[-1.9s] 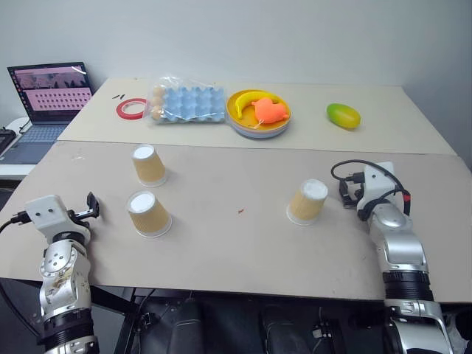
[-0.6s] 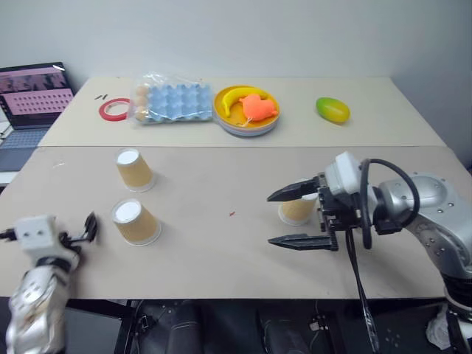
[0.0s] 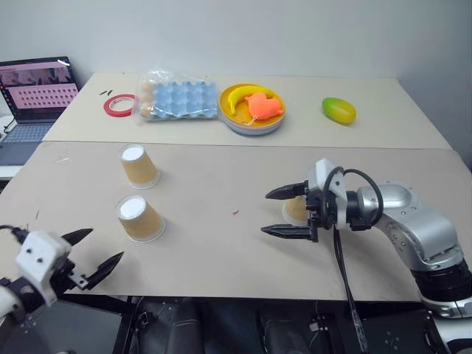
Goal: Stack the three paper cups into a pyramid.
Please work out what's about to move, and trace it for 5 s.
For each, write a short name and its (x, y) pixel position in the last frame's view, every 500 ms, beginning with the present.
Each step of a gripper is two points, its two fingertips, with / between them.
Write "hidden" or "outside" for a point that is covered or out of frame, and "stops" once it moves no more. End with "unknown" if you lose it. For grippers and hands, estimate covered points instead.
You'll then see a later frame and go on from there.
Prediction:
brown paper cup: (141, 219) (142, 217) (144, 217) (166, 202) (225, 205) (238, 209) (237, 209) (242, 209) stops
brown paper cup: (139, 167) (138, 167) (138, 167) (142, 166) (139, 167) (140, 167) (140, 167) (146, 166) (149, 165) (151, 165) (167, 174)
left gripper: (93, 229)/(124, 252) (121, 207)/(147, 231) (139, 199)/(166, 221) (162, 185)/(185, 203) (227, 191)/(243, 208) (241, 162)/(255, 192) (168, 149)/(200, 157) (131, 150)/(162, 149) (127, 141)/(160, 140) (134, 143)/(165, 144) (157, 153)/(183, 160)
right gripper: (260, 229)/(265, 196) (263, 230)/(268, 197) (267, 227)/(275, 195) (268, 224)/(277, 194) (268, 222)/(278, 191) (270, 218)/(281, 189) (268, 218)/(278, 188) (265, 219)/(276, 189) (264, 217)/(275, 186) stops

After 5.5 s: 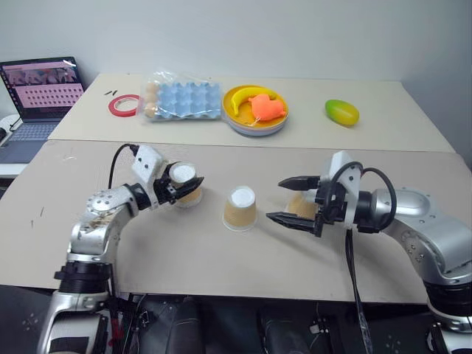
brown paper cup: (240, 209) (245, 209) (251, 209) (252, 209) (250, 208) (248, 208) (247, 208) (247, 208) stops
brown paper cup: (185, 185) (197, 197) (208, 207) (213, 211) (211, 211) (210, 211) (209, 211) (208, 211) stops
brown paper cup: (305, 204) (307, 204) (308, 204) (306, 203) (297, 198) (289, 194) (272, 184) (249, 169) (225, 155) (222, 178) (222, 183)
left gripper: (184, 163)/(204, 178) (196, 172)/(213, 195) (208, 180)/(219, 208) (206, 178)/(216, 210) (199, 178)/(210, 211) (192, 178)/(203, 212) (191, 180)/(202, 214) stops
right gripper: (265, 215)/(277, 184) (281, 198)/(295, 169) (299, 178)/(317, 150) (315, 170)/(333, 144) (299, 181)/(315, 156) (283, 191)/(297, 168) (262, 185)/(275, 158) (239, 171)/(250, 138) (216, 157)/(225, 119) (212, 181)/(216, 146) (212, 186)/(215, 152)

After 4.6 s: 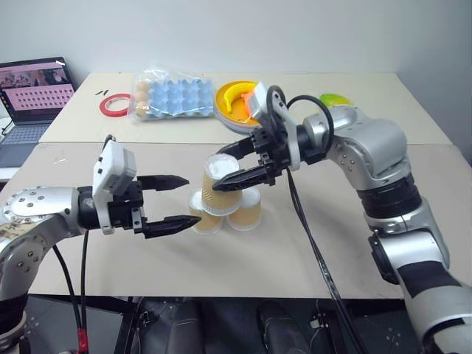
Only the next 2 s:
left gripper: (190, 182)/(202, 218) (190, 181)/(202, 217) (171, 172)/(188, 204) (148, 161)/(171, 188) (105, 159)/(135, 171)
right gripper: (212, 187)/(215, 154) (212, 185)/(215, 152) (248, 136)/(252, 112) (294, 81)/(296, 67) (303, 114)/(310, 111)

